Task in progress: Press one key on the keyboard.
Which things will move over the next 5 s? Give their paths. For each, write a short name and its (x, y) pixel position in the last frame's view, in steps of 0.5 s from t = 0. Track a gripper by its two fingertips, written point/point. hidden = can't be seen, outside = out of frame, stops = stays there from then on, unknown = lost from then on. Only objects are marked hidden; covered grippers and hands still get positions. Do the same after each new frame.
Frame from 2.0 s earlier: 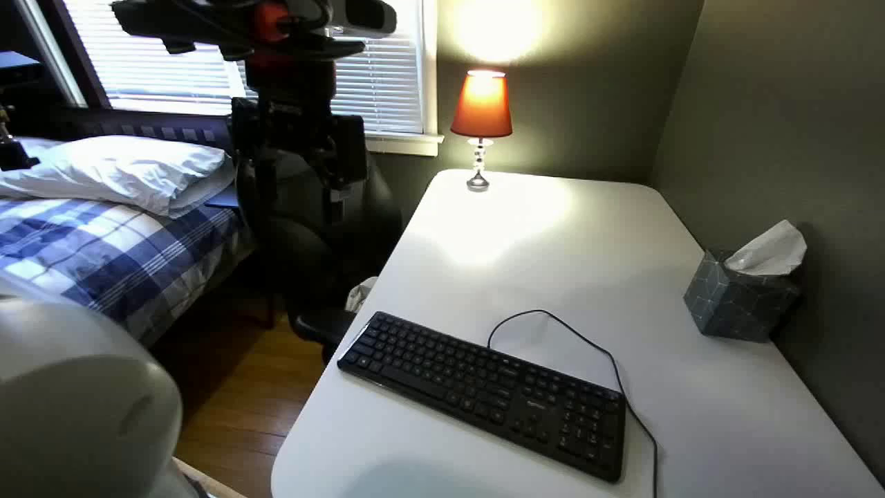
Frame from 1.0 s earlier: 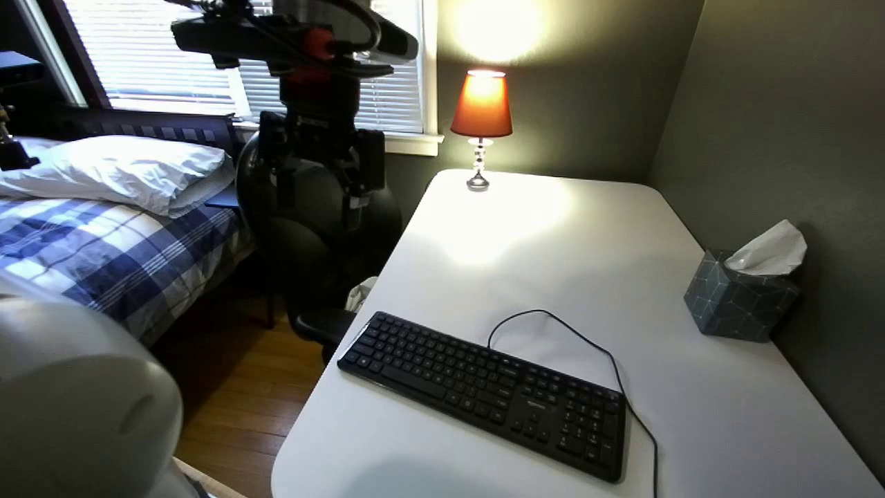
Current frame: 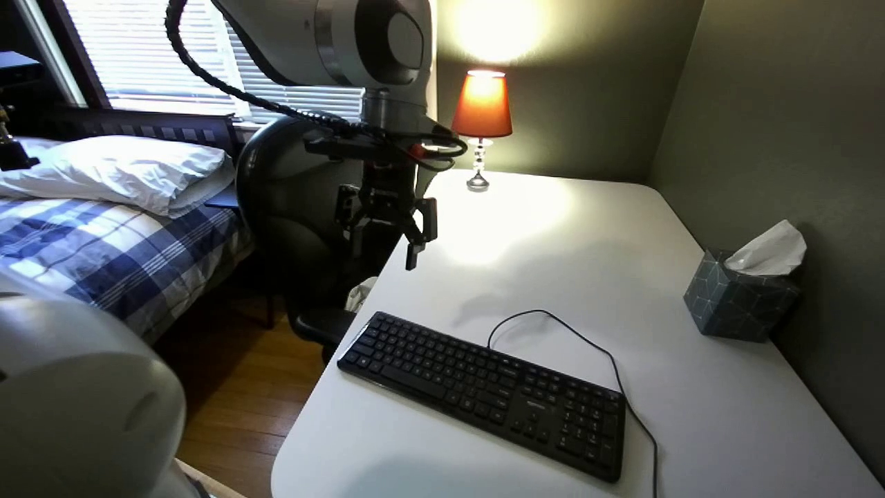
gripper: (411, 269)/(359, 258) (422, 284)/(371, 274) (422, 287)/(372, 277) (420, 304)/(370, 294) (407, 320)/(382, 315) (404, 319)/(403, 319) (409, 319)/(409, 319) (411, 324)/(411, 324) stops

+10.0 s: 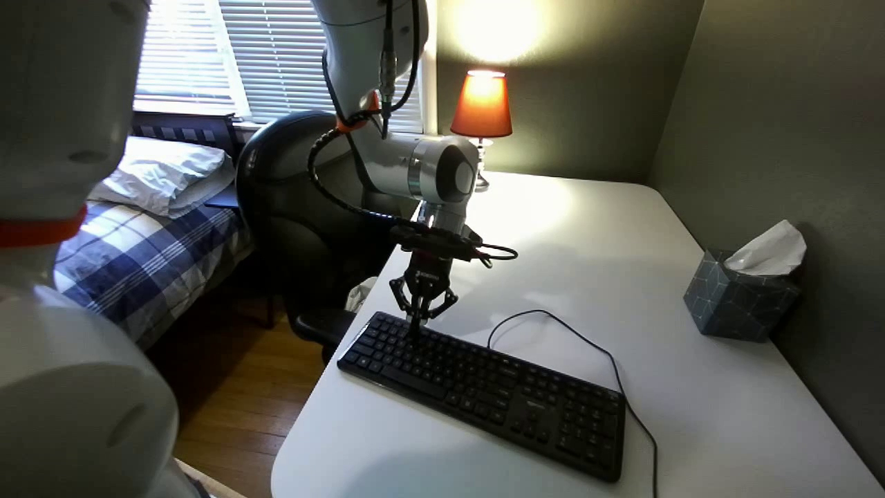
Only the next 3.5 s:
gripper: (415, 338)/(415, 338) (416, 334)/(416, 334) (427, 331)/(406, 326) (440, 322)/(394, 311) (438, 316)/(391, 305) (437, 312)/(389, 300) stops

